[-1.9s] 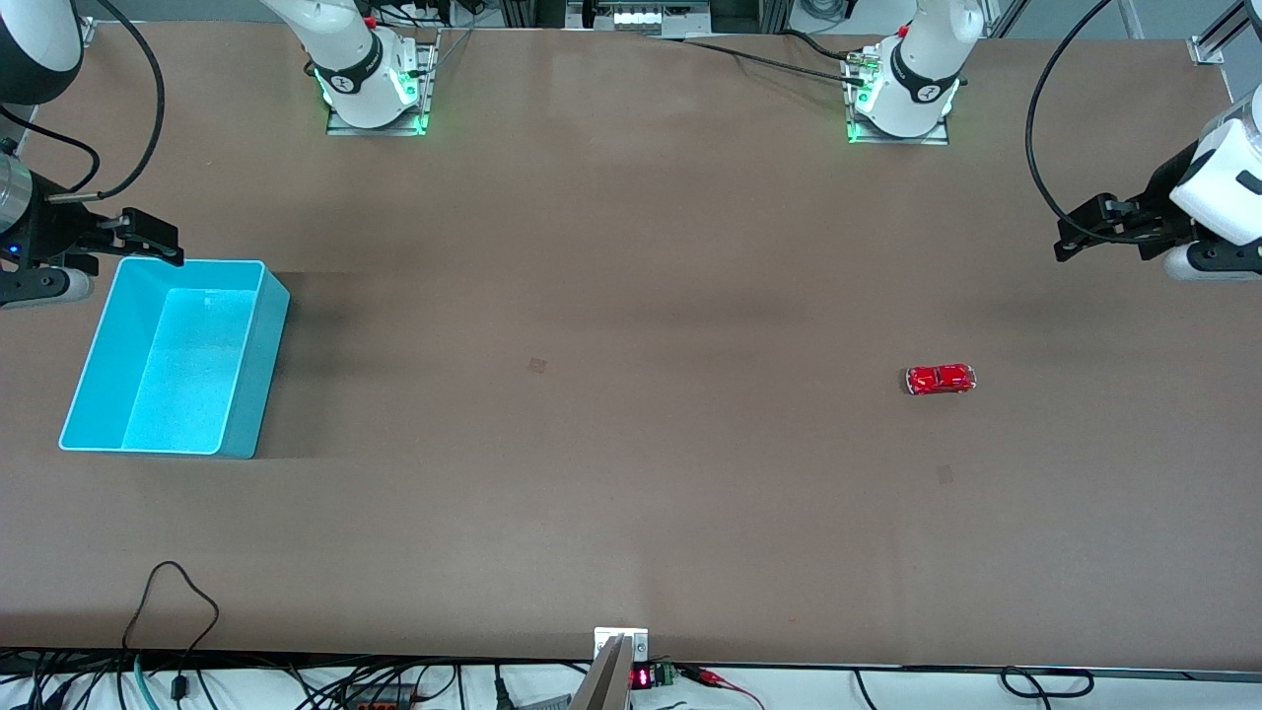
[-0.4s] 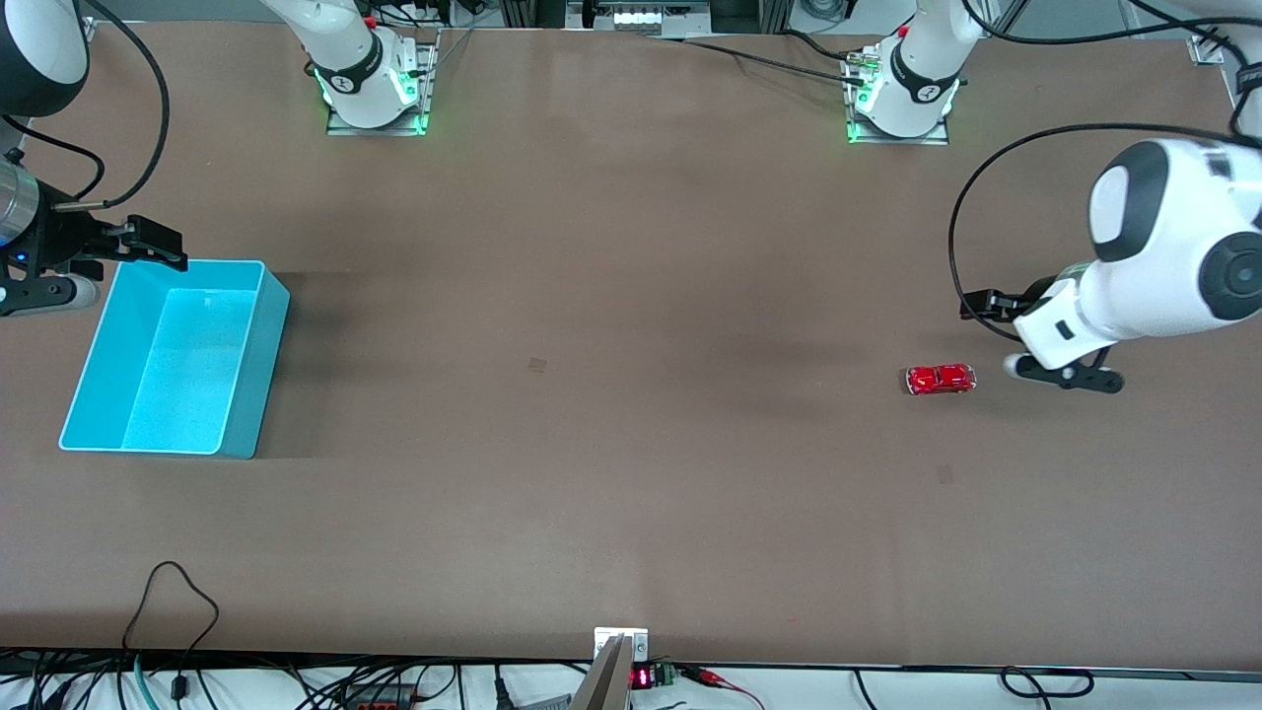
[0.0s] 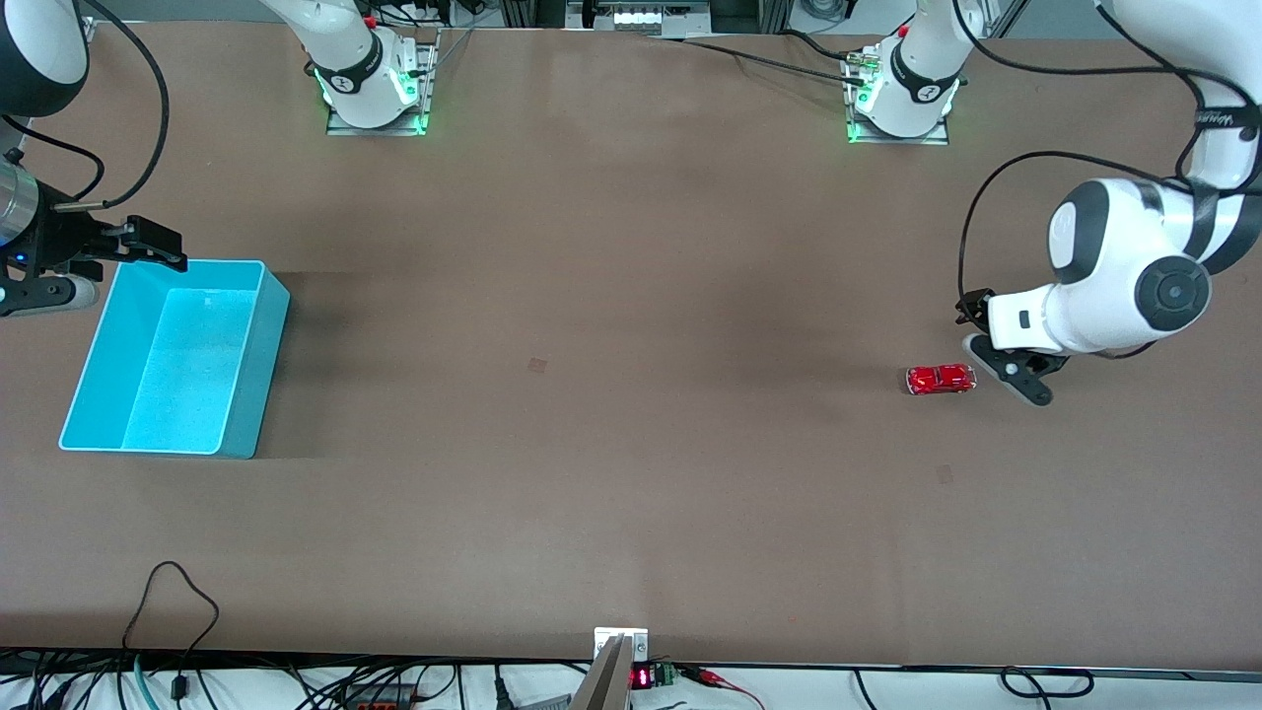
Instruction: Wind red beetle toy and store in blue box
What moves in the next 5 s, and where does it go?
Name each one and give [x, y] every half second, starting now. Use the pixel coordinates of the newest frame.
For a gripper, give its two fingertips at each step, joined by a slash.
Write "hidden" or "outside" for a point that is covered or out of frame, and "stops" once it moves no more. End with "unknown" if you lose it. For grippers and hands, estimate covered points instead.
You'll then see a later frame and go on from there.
red beetle toy car: [941, 379] [941, 379] [941, 379] [943, 379] [943, 381] [941, 379] [941, 379] [939, 377] [939, 377] [953, 377] [977, 371]
robot's left gripper: [962, 319]/[1006, 357] [956, 332]/[972, 384] [946, 346]/[954, 396] [951, 352]/[961, 401] [944, 351]/[953, 396] [944, 362]/[949, 389] [944, 364]/[948, 387] [943, 364]/[946, 387] [942, 364]/[945, 387] [943, 364]/[947, 387] [999, 357]/[1004, 379]

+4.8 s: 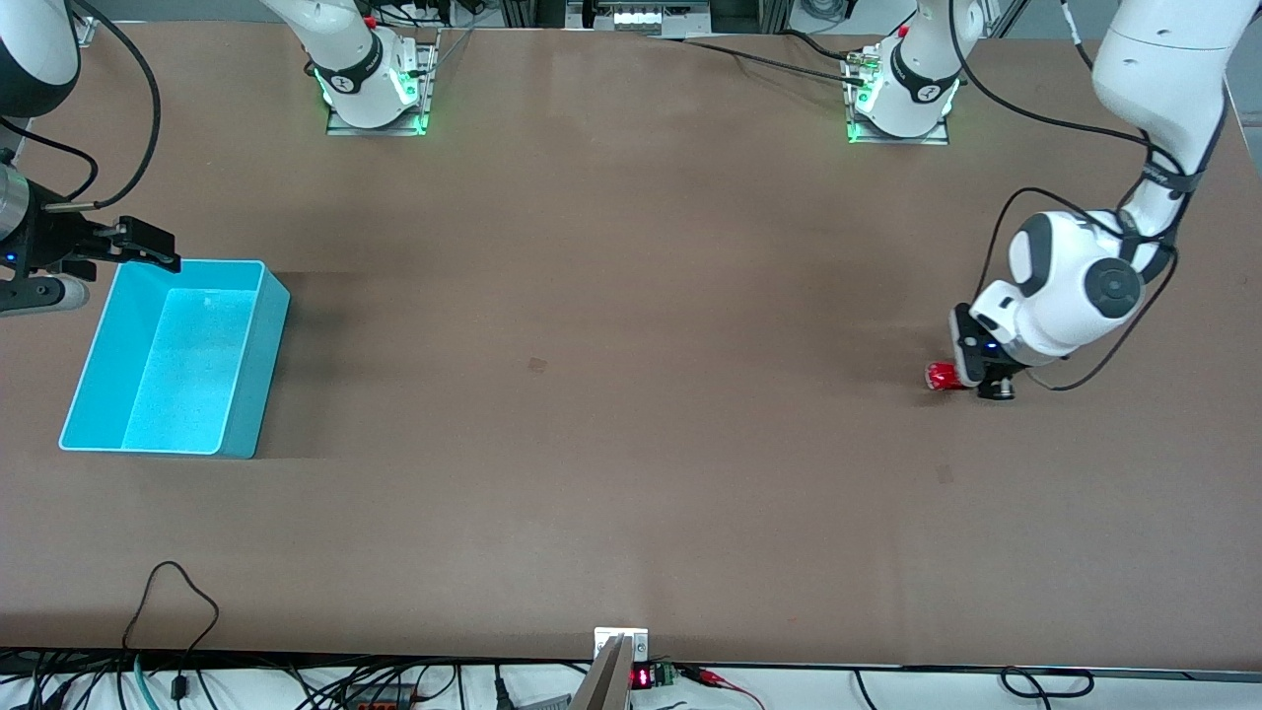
red beetle toy car: [960, 377] [995, 366] [952, 363] [757, 369] [551, 376] [381, 380] [312, 383] stops
robot's left gripper: [966, 362]/[970, 385] [1023, 346]/[1027, 373] [1003, 324]/[995, 377] [914, 309]/[912, 365] [872, 322]/[910, 375] [948, 355]/[1011, 380] [1001, 344]/[1070, 350] [1030, 305]/[1101, 304] [1034, 280]/[1104, 278] stops
robot's right gripper: [97, 273]/[174, 265] [97, 273]/[174, 265] [97, 273]/[174, 265] [98, 273]/[174, 265] [119, 279]/[194, 269] [191, 298]/[259, 284] [248, 300]/[307, 273] [288, 320]/[325, 273] [288, 350]/[302, 299] [302, 371]/[313, 322] [299, 385]/[312, 337]

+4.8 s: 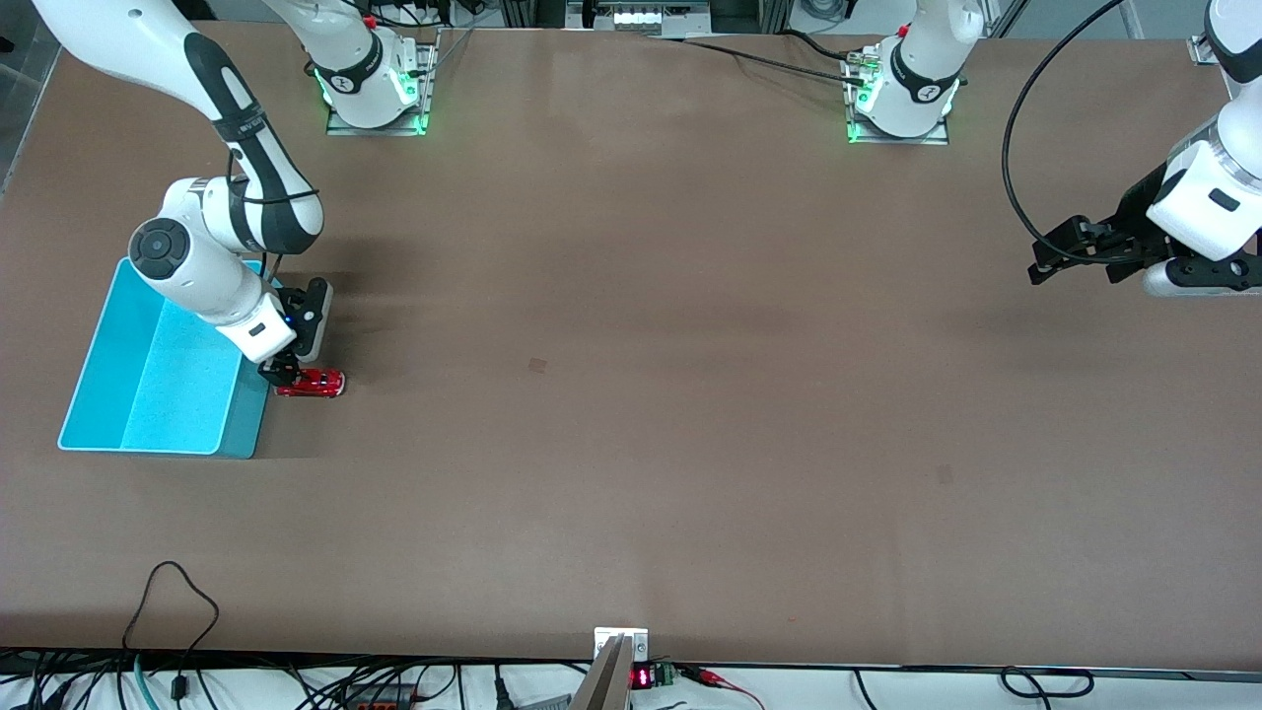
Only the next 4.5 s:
red beetle toy car: [312, 383] [312, 383] [313, 383] [321, 384] [296, 377] [204, 359] [199, 345] stops
robot's right gripper: [303, 377]/[315, 329] [299, 391]/[312, 343] [302, 392]/[310, 359] [312, 393]/[320, 373] [296, 381]/[316, 363] [146, 345]/[173, 338] [168, 333]/[193, 332] [173, 339]/[204, 339] [128, 342]/[188, 341] [108, 312]/[180, 300]

